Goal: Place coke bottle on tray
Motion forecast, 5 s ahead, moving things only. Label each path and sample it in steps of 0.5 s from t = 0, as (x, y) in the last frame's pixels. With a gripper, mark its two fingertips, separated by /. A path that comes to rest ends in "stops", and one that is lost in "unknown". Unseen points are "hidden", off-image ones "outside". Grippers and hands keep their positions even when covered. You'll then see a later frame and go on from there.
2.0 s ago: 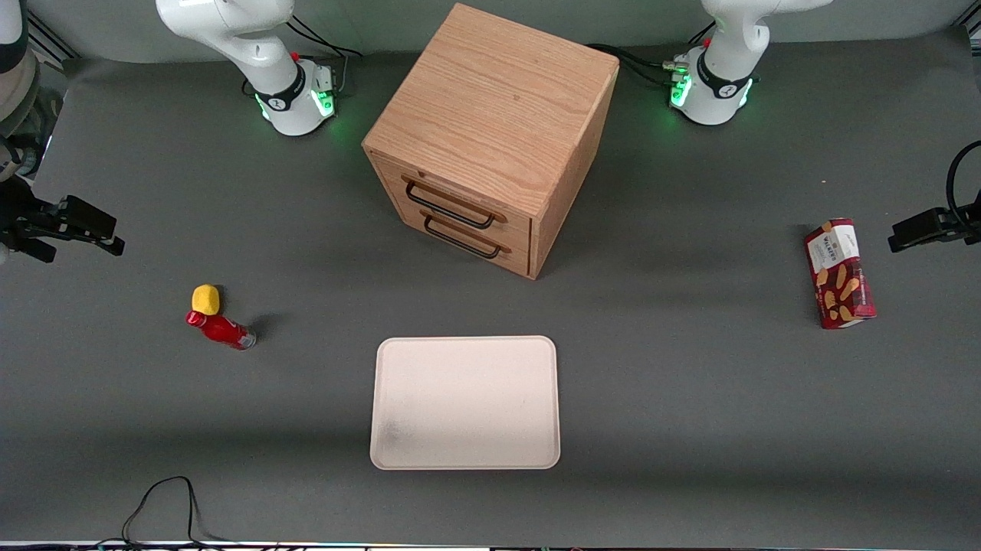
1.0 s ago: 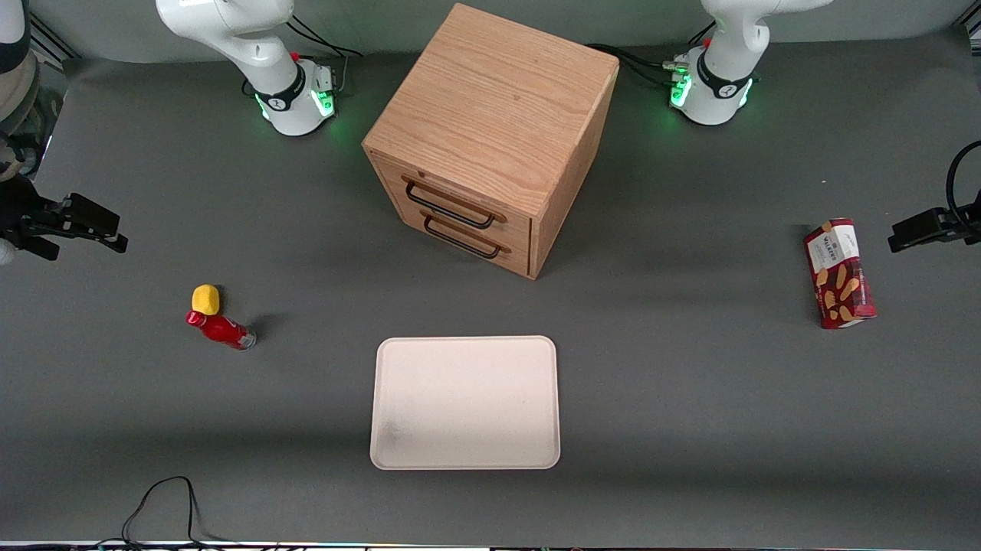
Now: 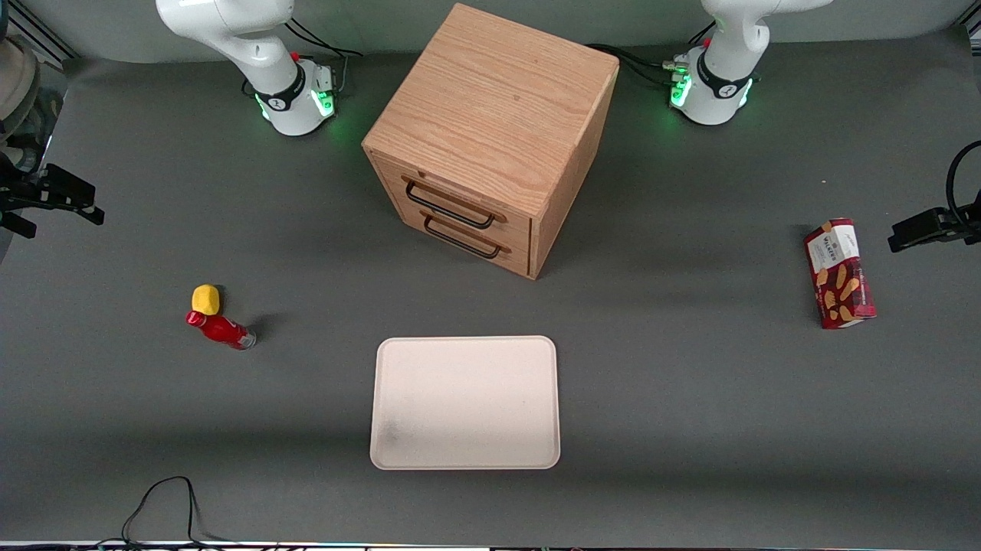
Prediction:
red coke bottle: (224, 331) (224, 331) (224, 331) (224, 331) (224, 331) (224, 331) (224, 331) (225, 330) (216, 324) (153, 303) (144, 304)
gripper: (39, 233)/(101, 221) (35, 233)/(96, 218) (69, 261)/(126, 247) (120, 299)/(171, 287) (157, 319)/(204, 307) (174, 325)/(219, 315) (181, 328)/(224, 318) (196, 326)/(218, 321) (197, 323)/(212, 319) (122, 306)/(141, 300) (64, 279)/(87, 271)

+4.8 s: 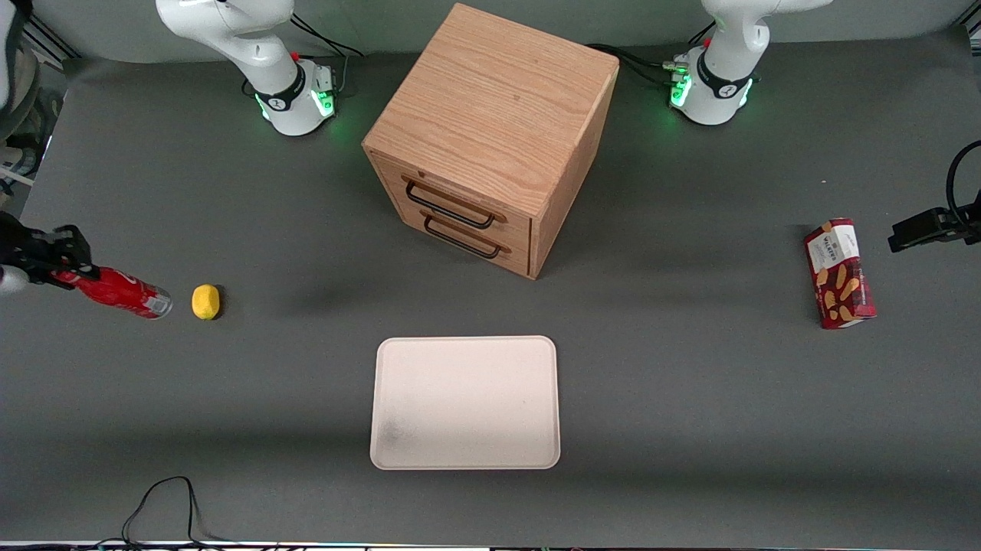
red coke bottle: (118, 291) (175, 320) (249, 337) (340, 342) (364, 380) (390, 418) (398, 420) stops
gripper: (76, 284)/(98, 276) (90, 299)/(113, 290) (238, 335)/(260, 329) (314, 330)/(336, 325) (344, 371)/(364, 367) (367, 409)/(386, 405) (381, 411)/(398, 407) (377, 414)/(399, 409) (355, 411)/(404, 400) (277, 335)/(336, 327) (157, 251)/(220, 248)

